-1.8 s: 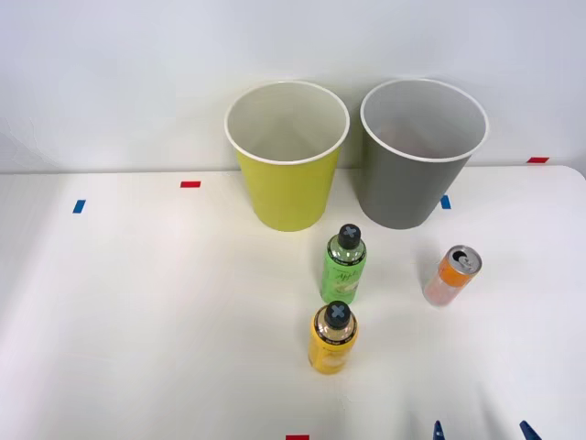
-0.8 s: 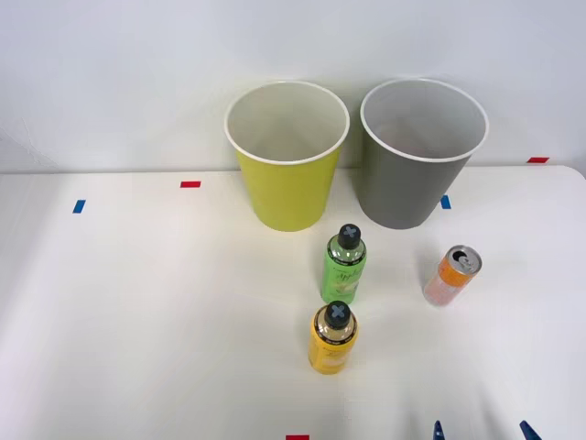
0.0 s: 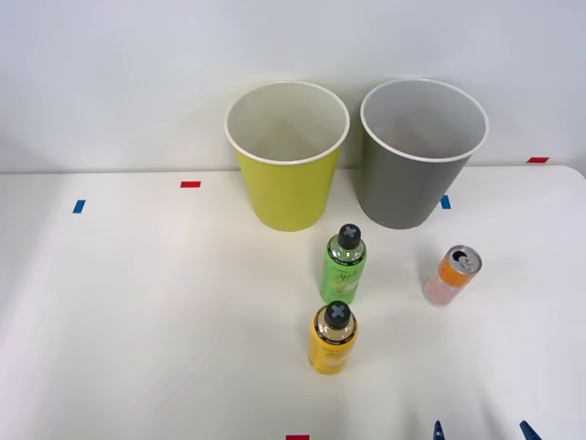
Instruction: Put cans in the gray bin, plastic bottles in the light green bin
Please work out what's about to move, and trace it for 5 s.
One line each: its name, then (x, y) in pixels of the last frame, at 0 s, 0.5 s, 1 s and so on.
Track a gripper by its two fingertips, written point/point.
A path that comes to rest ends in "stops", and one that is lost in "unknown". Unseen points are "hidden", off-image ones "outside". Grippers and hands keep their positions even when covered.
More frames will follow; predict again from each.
robot's right gripper: (442, 426)/(521, 427) (442, 426)/(521, 427) (442, 426)/(521, 427) (442, 426)/(521, 427) (444, 426)/(523, 426) (457, 385)/(539, 383) (449, 351)/(527, 353) (441, 317)/(512, 317) (425, 287)/(490, 287) (425, 254)/(487, 253) (424, 249)/(484, 250)

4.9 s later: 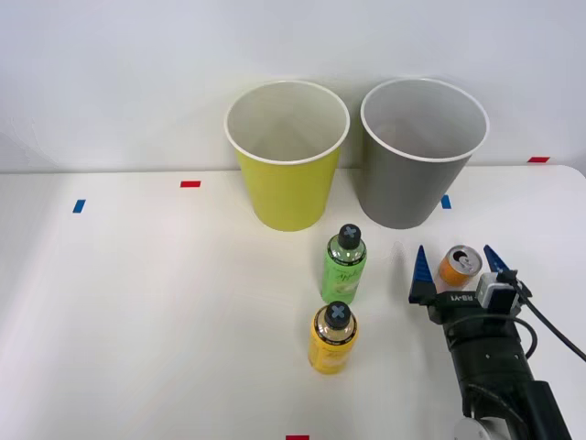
orange and pink can: (452, 275) (452, 275) (452, 276) (452, 276) (453, 276) (458, 260) (463, 191) (464, 130) (457, 82) (450, 55) (443, 63)
robot's right gripper: (424, 249)/(485, 249) (422, 250)/(482, 251) (421, 250)/(481, 251) (442, 254)/(460, 255) (451, 262)/(453, 262) (455, 241)/(457, 241) (469, 180)/(471, 180) (459, 78)/(462, 78) (462, 24)/(464, 24) (453, 27)/(455, 27) (421, 25)/(477, 27)

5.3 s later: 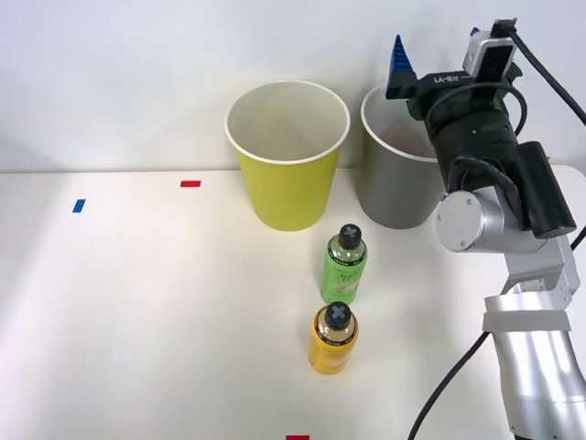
robot's right gripper: (403, 38)/(473, 32) (402, 64)/(474, 46) (451, 155)/(528, 146) (498, 240)/(578, 244) (508, 302)/(584, 312) (513, 320)/outside (514, 333)/outside (494, 358)/(569, 367) (450, 377)/(521, 372) (420, 394)/(491, 383) (423, 406)/(495, 396)

